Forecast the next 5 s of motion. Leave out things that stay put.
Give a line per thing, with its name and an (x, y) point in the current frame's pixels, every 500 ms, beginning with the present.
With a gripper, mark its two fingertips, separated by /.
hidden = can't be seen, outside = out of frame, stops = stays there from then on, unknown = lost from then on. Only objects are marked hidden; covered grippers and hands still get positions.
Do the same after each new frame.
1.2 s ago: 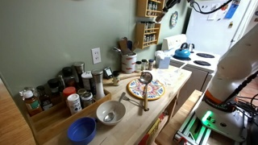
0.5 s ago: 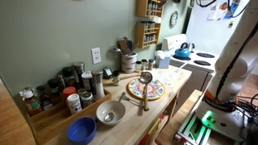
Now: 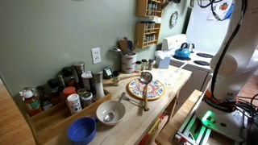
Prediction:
spice jar with brown contents: (164, 5) (163, 3) (161, 4) (160, 4) stops
gripper: (170, 1)/outside outside (166, 1)/outside (164, 3)/(162, 3) (164, 4)/(161, 3) (163, 5)/(161, 4) (164, 5)/(160, 4) (165, 7)/(161, 5) (164, 9)/(163, 8) (162, 9)/(161, 9) (161, 5)/(161, 5)

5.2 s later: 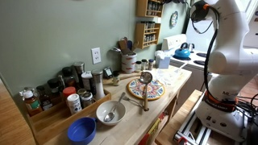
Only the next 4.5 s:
gripper: (161, 5)/(161, 5) (161, 5)/(161, 5) (158, 6)/(158, 6) (158, 7)/(157, 7) (160, 8)/(159, 8) (165, 7)/(165, 7) (171, 6)/(171, 6) (166, 7)/(165, 7) (164, 8)/(162, 9) (167, 16)/(164, 16)

